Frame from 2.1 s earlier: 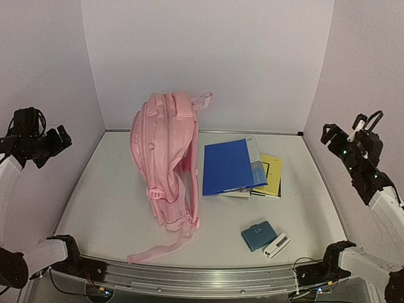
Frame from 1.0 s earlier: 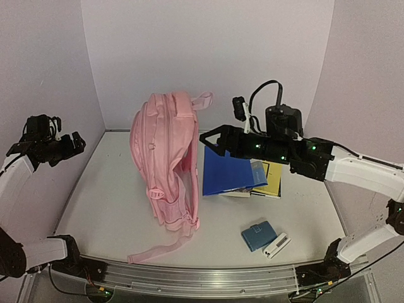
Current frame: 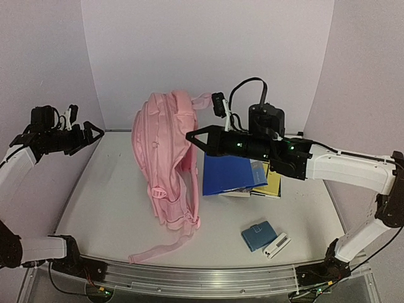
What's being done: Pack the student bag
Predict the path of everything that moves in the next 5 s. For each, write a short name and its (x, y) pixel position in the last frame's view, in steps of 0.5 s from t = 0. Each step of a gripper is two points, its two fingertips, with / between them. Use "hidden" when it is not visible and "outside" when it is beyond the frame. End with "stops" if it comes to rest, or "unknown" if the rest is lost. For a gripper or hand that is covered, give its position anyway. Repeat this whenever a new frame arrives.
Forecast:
pink backpack: (168, 157) (184, 149) (182, 150) (184, 150) (177, 155) (168, 159) (162, 161) (162, 162) (161, 161) (161, 158) (165, 148)
left gripper: (104, 133)/(97, 138) (131, 110)/(121, 121) (150, 95)/(141, 102) (167, 92)/(166, 94) (154, 102)/(154, 104) (135, 117)/(134, 119) (124, 129)/(123, 131) (123, 130)/(122, 132) (122, 130)/(121, 132) (120, 131)/(119, 133) (116, 140)/(113, 144)
right gripper: (186, 135)/(186, 137) (215, 119)/(214, 121) (213, 122)/(212, 124) (213, 125)/(213, 127) (217, 122)/(217, 124) (204, 112)/(205, 115) (200, 109)/(201, 112) (207, 114)/(205, 117) (199, 129)/(198, 132) (193, 139)/(192, 142) (196, 132)/(195, 134)

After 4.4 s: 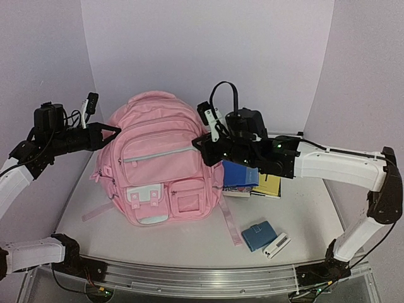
pink backpack: (160, 160) (164, 150) (168, 141) (172, 131) (172, 132) stops
blue folder: (229, 163) (231, 160) (233, 158) (235, 156) stops
left gripper: (121, 129)/(121, 131) (117, 138)/(114, 142) (113, 147)/(107, 153) (109, 155)/(101, 163) (112, 149)/(107, 158) (115, 142)/(112, 153) (117, 138)/(115, 149) (118, 137)/(116, 148) (118, 137)/(116, 148) (119, 140)/(117, 151) (120, 141)/(119, 152)
right gripper: (193, 141)/(192, 143) (195, 133)/(194, 136) (198, 126)/(197, 128) (200, 119)/(200, 121) (201, 119)/(200, 121) stops

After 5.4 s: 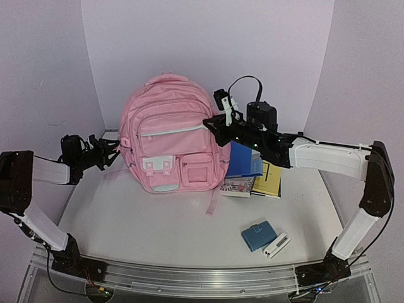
left gripper: (120, 142)/(120, 152) (119, 141)/(118, 151) (117, 139)/(116, 149) (119, 141)/(117, 152) (119, 141)/(117, 151) (119, 142)/(117, 151) (118, 143)/(117, 149) (117, 143)/(116, 145) (118, 143)/(117, 145) (119, 144)/(119, 148) (121, 143)/(119, 150)

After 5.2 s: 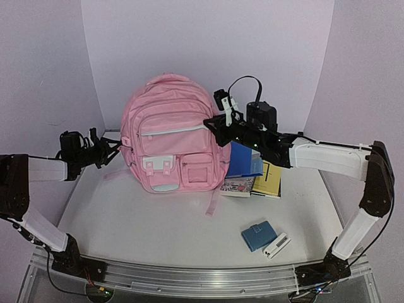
pink backpack: (174, 135) (174, 135) (175, 134) (174, 135) (173, 135) (171, 136) (164, 137) (159, 139) (156, 141) stops
left gripper: (121, 142)/(119, 150) (122, 140)/(121, 148) (121, 140)/(120, 142) (118, 135)/(118, 137) (121, 121)/(121, 123) (128, 102)/(127, 104) (131, 90)/(130, 93) (146, 91)/(146, 94) (158, 93)/(157, 95) (158, 98)/(158, 101) (158, 101)/(157, 103)
right gripper: (203, 120)/(203, 122) (204, 121)/(203, 122) (204, 121)/(203, 123) (204, 122)/(204, 123) (203, 121)/(202, 123) (199, 120)/(198, 122) (191, 122)/(190, 124) (184, 125)/(183, 127) (178, 127)/(178, 129) (186, 92)/(188, 92) (175, 90)/(179, 93)

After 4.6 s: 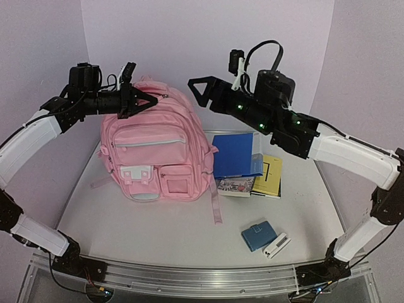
pink backpack: (155, 143) (155, 143) (154, 143) (153, 142) (156, 143) (158, 143) (162, 144) (167, 145) (164, 145) (153, 142) (154, 143)
left gripper: (158, 100)/(157, 102) (158, 101)/(157, 104) (158, 102)/(157, 105) (157, 102)/(156, 104) (147, 98)/(140, 100) (137, 96)/(124, 96) (136, 102)/(125, 102) (137, 107)/(133, 109) (132, 108)/(130, 111) (118, 106)/(116, 108) (119, 112)/(117, 114)
right gripper: (188, 83)/(191, 82) (172, 92)/(176, 95) (158, 99)/(163, 105) (153, 96)/(156, 102) (160, 98)/(161, 102) (167, 100)/(167, 103) (172, 103)/(172, 106) (180, 107)/(179, 110) (196, 106)/(196, 109) (223, 102)/(222, 104) (197, 108)/(199, 112)

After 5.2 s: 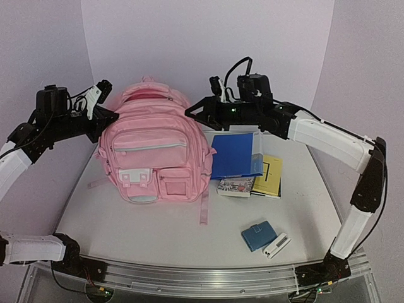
pink backpack: (155, 144) (155, 144) (155, 144) (155, 144) (155, 145) (154, 146) (152, 147) (151, 148) (151, 148) (153, 148) (153, 154)
left gripper: (119, 115)/(117, 117) (120, 115)/(118, 118) (120, 116)/(118, 118) (121, 115)/(120, 117) (119, 114)/(117, 116) (116, 113)/(114, 116) (112, 112)/(110, 115) (110, 114)/(108, 116) (110, 115)/(109, 118) (114, 112)/(112, 114) (118, 104)/(117, 107)
right gripper: (185, 112)/(187, 116) (176, 100)/(179, 104) (171, 96)/(173, 99) (170, 94)/(171, 97) (181, 103)/(181, 105) (196, 119)/(196, 121) (206, 144)/(205, 147) (205, 145)/(211, 150) (182, 89)/(183, 93) (179, 101)/(179, 104) (182, 119)/(183, 122)

